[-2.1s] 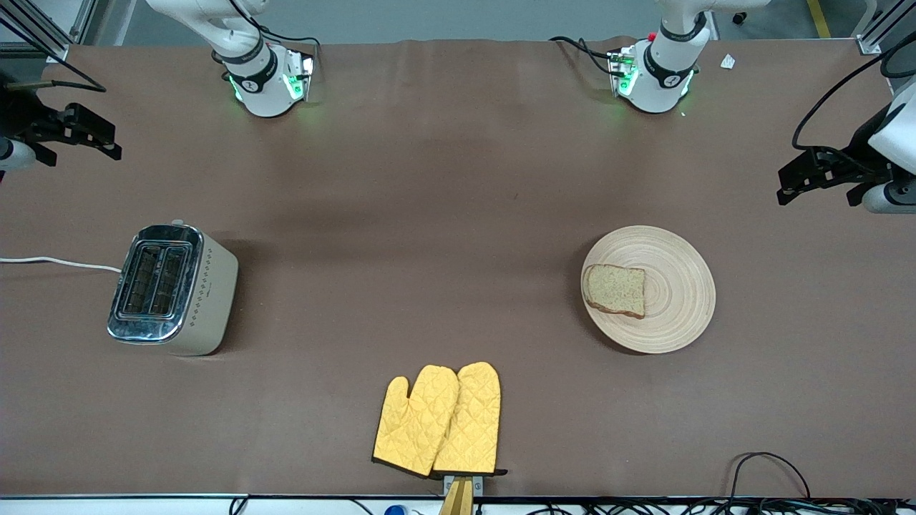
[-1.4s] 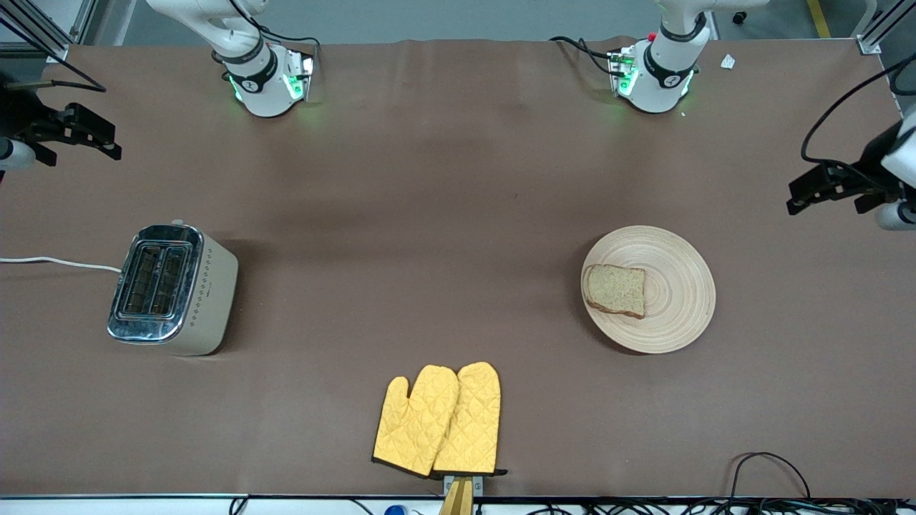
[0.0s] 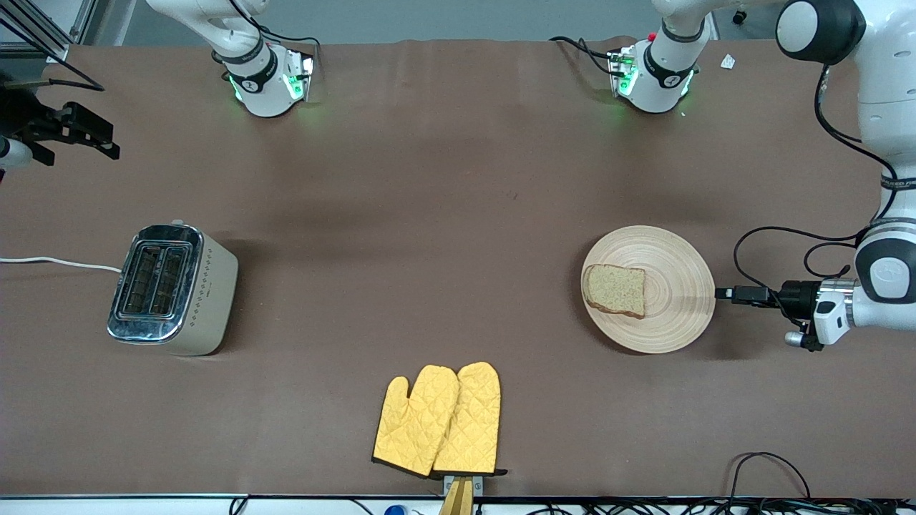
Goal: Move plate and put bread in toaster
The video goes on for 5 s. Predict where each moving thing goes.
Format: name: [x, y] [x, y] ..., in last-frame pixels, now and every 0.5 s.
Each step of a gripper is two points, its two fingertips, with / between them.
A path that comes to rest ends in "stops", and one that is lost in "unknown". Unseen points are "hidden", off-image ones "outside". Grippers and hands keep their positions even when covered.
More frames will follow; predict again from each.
round wooden plate: [648, 289] [648, 289] [644, 289] [599, 291] [524, 290] [442, 288] [378, 286] stops
slice of bread: [615, 290] [615, 290] [611, 291] [566, 293] [493, 294] [413, 294] [350, 295] stops
robot's left gripper: [716, 293]/[731, 299] [695, 296]/[707, 304] [693, 299]/[696, 302] [656, 301]/[657, 302] [546, 315]/[547, 317] [464, 297]/[466, 298] [422, 282]/[425, 283] [438, 303]/[455, 308] [534, 322]/[559, 332] [644, 296]/[682, 313] [714, 225]/[770, 238]
robot's right gripper: [57, 161]/[117, 155] [57, 161]/[117, 155] [56, 160]/[116, 155] [56, 160]/[116, 155] [55, 160]/[115, 155] [62, 162]/[121, 156] [96, 182]/[151, 175] [155, 221]/[203, 216] [255, 255]/[298, 253] [296, 282]/[335, 281] [301, 289]/[339, 287]

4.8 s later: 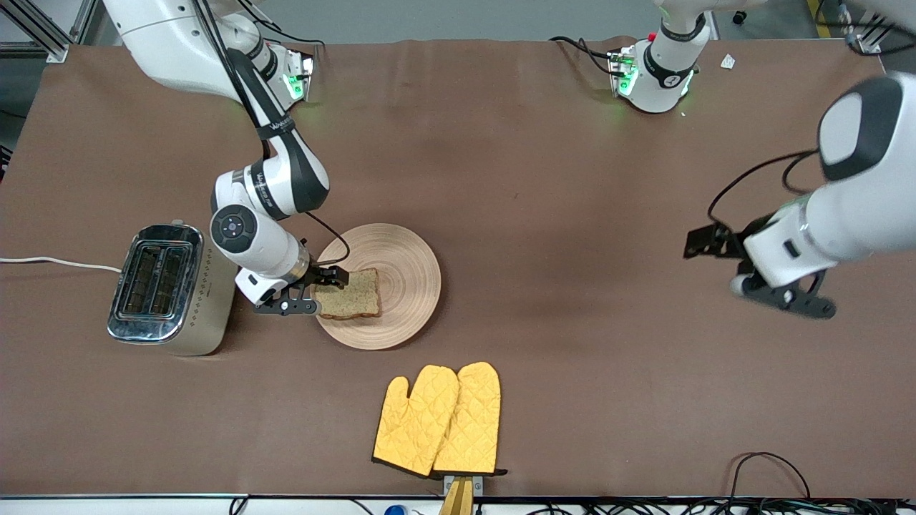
slice of bread: [346, 295] [346, 295] [346, 295] [346, 295] [346, 295] [346, 295] [346, 295] [346, 295] [345, 295] [303, 283] [261, 271]
robot's left gripper: [687, 253]/[736, 268] [748, 198]/[809, 206] [738, 208]/[797, 215] [747, 206]/[808, 214] [763, 202]/[827, 208] [760, 205]/[822, 205] [763, 206]/[825, 205] [763, 206]/[825, 205] [763, 206]/[825, 205] [759, 205]/[821, 206] [755, 204]/[818, 207]
robot's right gripper: [302, 286]/[340, 285] [301, 292]/[337, 289] [308, 294]/[328, 292] [305, 296]/[324, 294] [305, 296]/[324, 294] [307, 295]/[324, 294] [308, 295]/[323, 294] [313, 295]/[318, 295] [314, 295]/[315, 295] [309, 292]/[309, 292] [247, 266]/[248, 266]

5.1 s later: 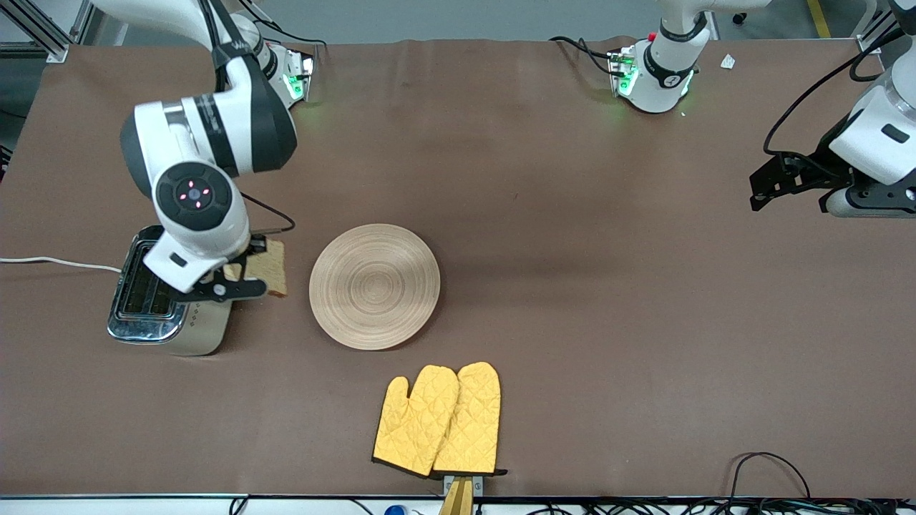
slice of bread: [252, 269] [192, 264] hidden hidden hidden hidden hidden hidden hidden hidden hidden
robot's right gripper: [229, 256]/[230, 256] [144, 227]/[146, 228] [104, 238]/[105, 238] [122, 255]/[123, 255] [121, 257]/[122, 258] [122, 257]/[123, 258] [121, 256]/[122, 256] [118, 246]/[119, 246] [120, 252]/[121, 252] [117, 260]/[118, 260] [115, 261]/[117, 261]

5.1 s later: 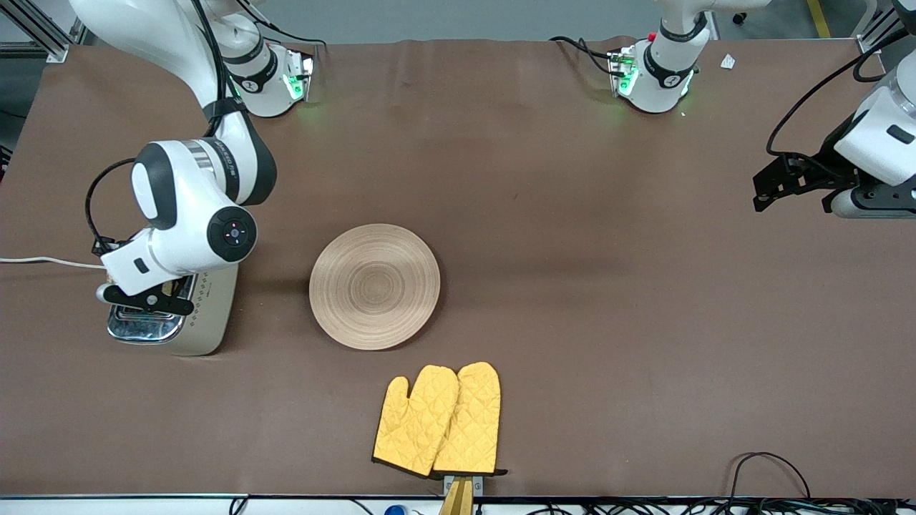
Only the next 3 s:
robot's right gripper: [115, 261]/[117, 261] [126, 268]/[127, 268] [143, 274]/[150, 276] [146, 256]/[192, 270] [191, 258]/[241, 274] [101, 240]/[155, 250] [12, 190]/[71, 193]

